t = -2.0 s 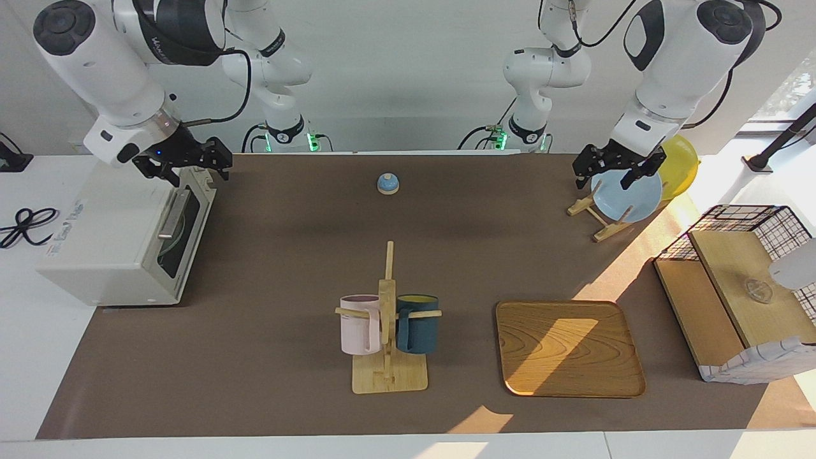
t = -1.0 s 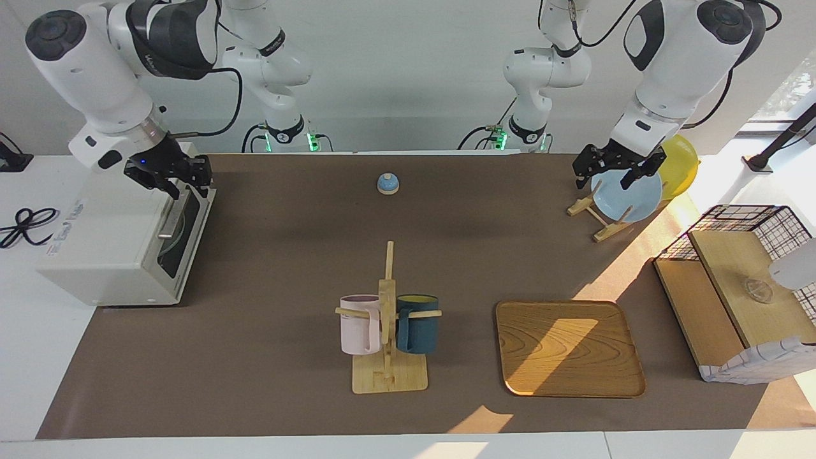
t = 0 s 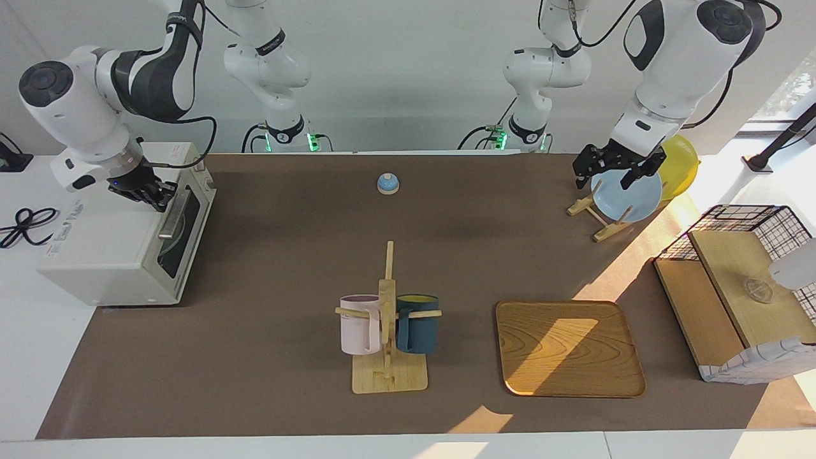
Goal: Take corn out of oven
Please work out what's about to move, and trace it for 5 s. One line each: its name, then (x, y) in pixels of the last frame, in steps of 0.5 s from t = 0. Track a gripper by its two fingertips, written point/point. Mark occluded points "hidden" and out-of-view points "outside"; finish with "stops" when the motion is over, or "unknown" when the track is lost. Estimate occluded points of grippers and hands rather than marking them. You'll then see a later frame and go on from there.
oven door with glass window: (180, 235) (180, 235) (193, 235) (215, 244) (222, 249) stops
light green plate: hidden (177, 233) (177, 233) (177, 233) (177, 233) (177, 233) (185, 232) (231, 239) (293, 244) (363, 246) (393, 246)
yellow corn cob: hidden hidden (161, 229) (168, 230) (179, 231) (181, 231) (189, 232) (223, 238) (282, 241) (362, 238) (393, 238)
robot's right gripper: (162, 208)/(162, 208) (171, 211)/(171, 211) (200, 219)/(200, 219) (248, 245)/(248, 245) (259, 257)/(259, 257) (232, 241)/(244, 242) (214, 241)/(232, 241) (266, 237)/(268, 237) (381, 239)/(382, 239) (421, 254)/(422, 254) (415, 255)/(430, 259)

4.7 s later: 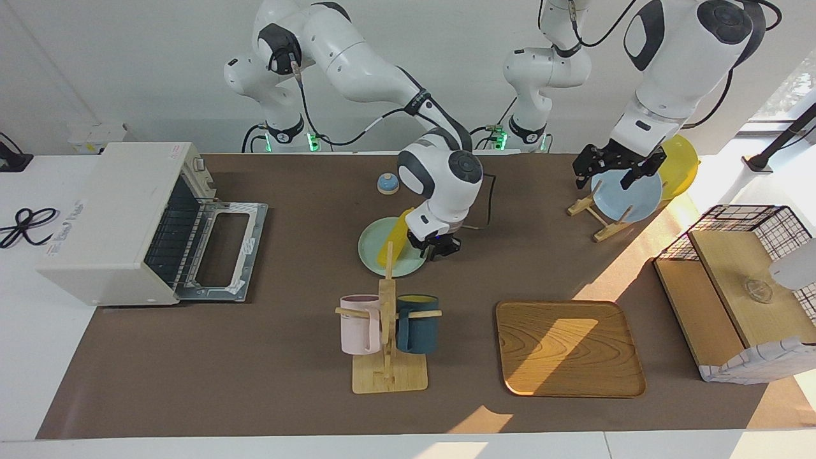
oven door with glass window: (223, 251) (223, 251) (223, 251) (223, 251) (223, 250) (216, 245) (195, 237) (180, 235) stops
yellow corn cob: (396, 237) (391, 239) (385, 241) (385, 241) (385, 241) (385, 241) (384, 241) (388, 242) (428, 249) (532, 282) (564, 332)
robot's left gripper: (582, 186)/(623, 186) (582, 186)/(623, 186) (546, 188)/(588, 192) (476, 193)/(515, 205) (397, 218)/(429, 233) (371, 233)/(400, 249) (369, 233)/(398, 249) (377, 239)/(394, 248) (415, 240)/(435, 248) (519, 283)/(541, 285) (555, 344)/(576, 343)
robot's right gripper: (421, 256)/(429, 258) (412, 248)/(426, 252) (332, 253)/(332, 253) (277, 259)/(278, 259) (260, 260)/(260, 260) (249, 250)/(250, 250) (178, 217)/(179, 217) (165, 189)/(192, 188) (177, 177)/(223, 170) stops

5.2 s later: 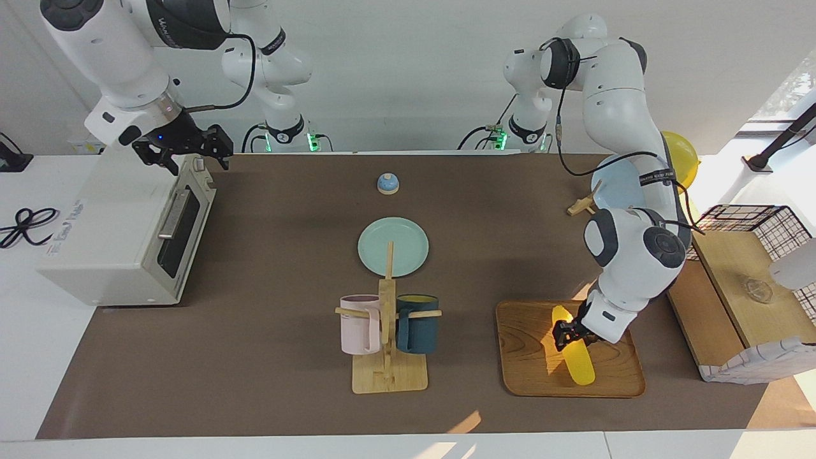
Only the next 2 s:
robot's left gripper: (560, 348)/(581, 347) (565, 347)/(596, 345) (588, 306)/(627, 305) (608, 210)/(651, 209) (592, 175)/(632, 173)

